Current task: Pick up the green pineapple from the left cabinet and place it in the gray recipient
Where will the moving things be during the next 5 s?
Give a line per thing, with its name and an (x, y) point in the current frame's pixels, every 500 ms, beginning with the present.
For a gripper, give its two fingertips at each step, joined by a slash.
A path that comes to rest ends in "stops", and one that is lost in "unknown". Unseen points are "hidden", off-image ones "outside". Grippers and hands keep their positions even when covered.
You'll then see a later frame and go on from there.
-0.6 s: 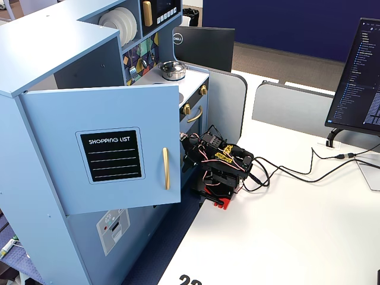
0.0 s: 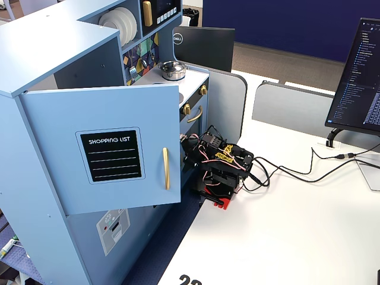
black robot gripper: (183, 172)/(184, 170) (172, 167)/(170, 162) (161, 162)/(156, 153) (148, 158)/(144, 144) (139, 153)/(136, 139) (132, 153)/(130, 139) (126, 153)/(125, 143) (126, 154)/(125, 147) (138, 147)/(138, 140) (150, 119)/(153, 113) (152, 89)/(158, 84)

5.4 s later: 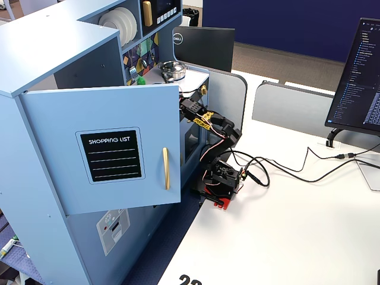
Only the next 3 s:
black robot gripper: (138, 93)/(143, 87) (132, 104)/(137, 92) (156, 119)/(157, 110) (178, 155)/(176, 151) (186, 170)/(187, 168) (184, 172)/(186, 170) (183, 172)/(184, 170)

